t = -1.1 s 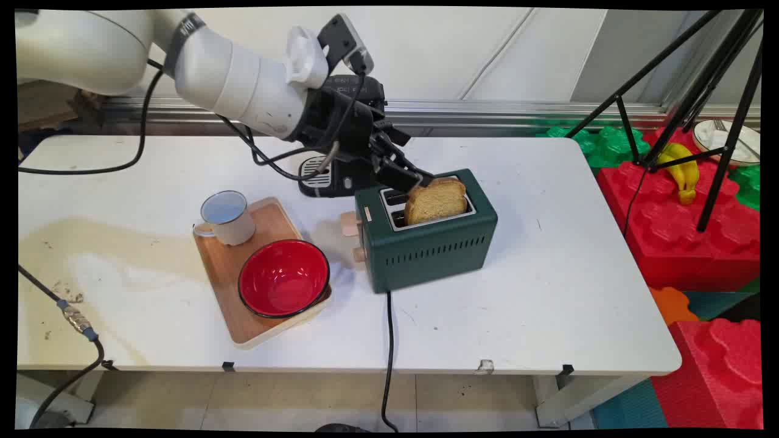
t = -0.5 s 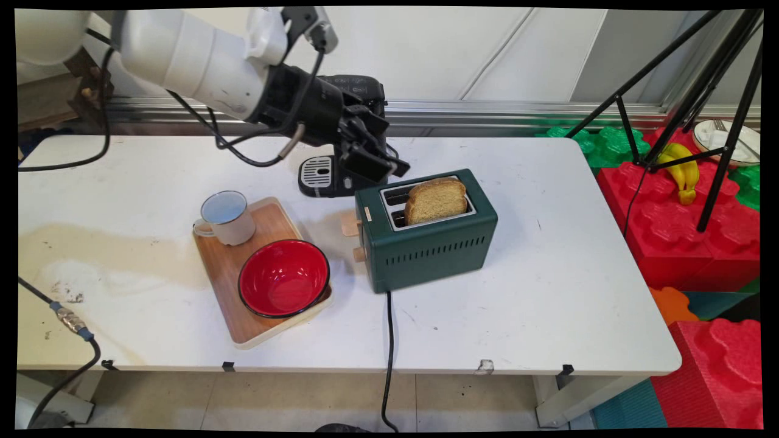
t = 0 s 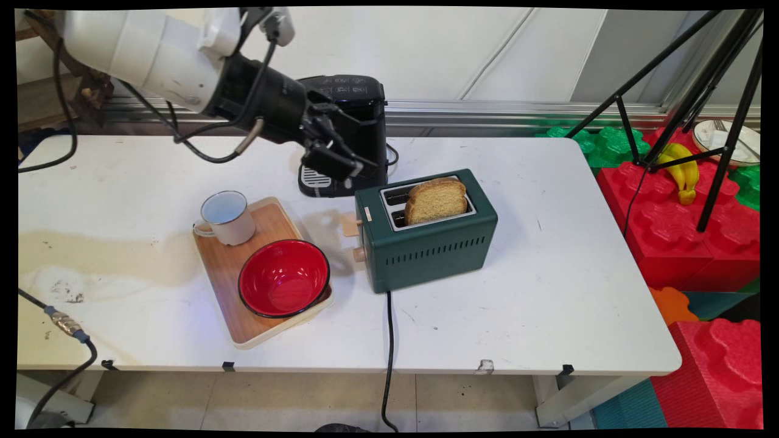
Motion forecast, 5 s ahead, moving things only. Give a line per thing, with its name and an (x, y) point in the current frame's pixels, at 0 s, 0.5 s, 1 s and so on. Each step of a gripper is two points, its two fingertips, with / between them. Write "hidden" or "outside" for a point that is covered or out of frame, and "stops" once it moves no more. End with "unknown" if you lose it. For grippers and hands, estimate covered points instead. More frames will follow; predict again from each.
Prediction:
beige toaster lever: (349, 224) (349, 224) (349, 224) (349, 224) (349, 224) (349, 224) (349, 224) (349, 224) (350, 227) (352, 235) (353, 241)
black robot gripper: (358, 169)/(340, 124) (332, 189)/(319, 145) (309, 208)/(299, 165) (308, 216)/(297, 174) (317, 223)/(304, 182) (330, 224)/(320, 195) (339, 220)/(336, 208) (345, 221)/(346, 215) (350, 225)/(352, 219) (353, 232)/(354, 226) (354, 237)/(355, 231)

